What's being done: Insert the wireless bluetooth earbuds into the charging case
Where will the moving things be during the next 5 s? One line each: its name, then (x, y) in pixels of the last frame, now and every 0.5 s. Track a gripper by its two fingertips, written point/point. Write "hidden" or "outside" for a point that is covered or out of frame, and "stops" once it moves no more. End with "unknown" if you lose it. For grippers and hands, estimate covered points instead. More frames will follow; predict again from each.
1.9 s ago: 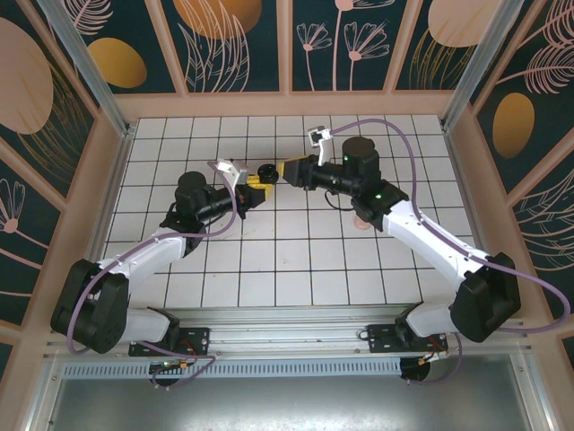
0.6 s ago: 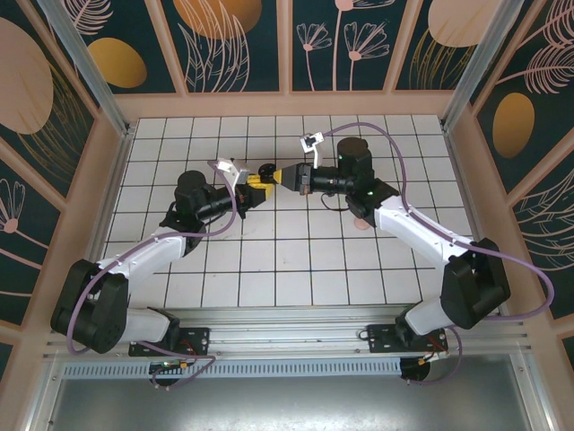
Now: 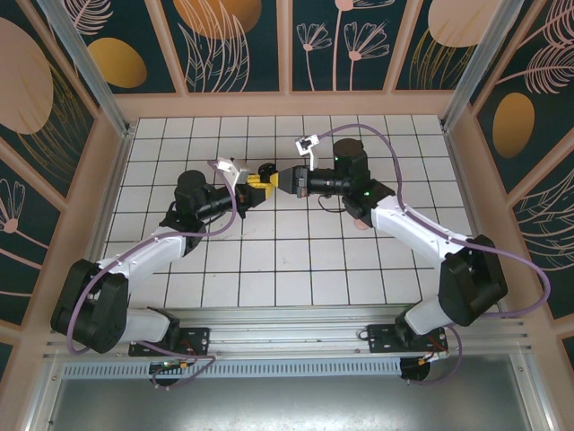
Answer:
black round charging case: (267, 173) (267, 173) (268, 175) (272, 180) (276, 186) (277, 183) (278, 179) (293, 187) (319, 203) (335, 216) (333, 222)
robot's left gripper: (269, 182)/(271, 185) (269, 182)/(271, 185) (270, 184)/(272, 187) (275, 194)/(277, 197) (276, 193)/(277, 196) (276, 191)/(277, 195) (275, 188)/(277, 190) (296, 200)/(298, 200) (323, 213)/(326, 213) (335, 222)/(338, 222) (337, 231)/(340, 230)
robot's right gripper: (271, 179)/(272, 179) (268, 179)/(269, 179) (270, 177)/(274, 176) (284, 174)/(291, 169) (276, 181)/(281, 177) (278, 180)/(282, 176) (310, 165)/(318, 165) (325, 179)/(334, 182) (338, 193)/(347, 198) (347, 195)/(356, 201) (359, 204)/(368, 211)

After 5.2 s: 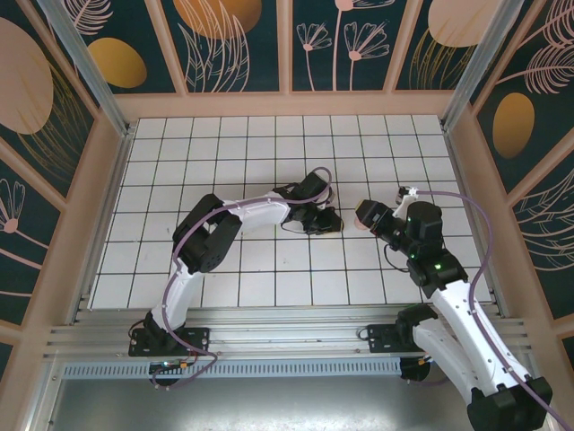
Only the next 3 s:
robot's left gripper: (335, 231)/(338, 230) (329, 231)/(334, 230) (317, 225)/(332, 223) (232, 187)/(262, 179) (149, 211)/(181, 198) (142, 216)/(174, 204) (142, 202)/(173, 192)
robot's right gripper: (358, 205)/(368, 211) (358, 205)/(366, 212) (355, 206)/(365, 212) (374, 197)/(402, 208) (392, 206)/(422, 214) (385, 197)/(415, 201) (385, 196)/(414, 199)

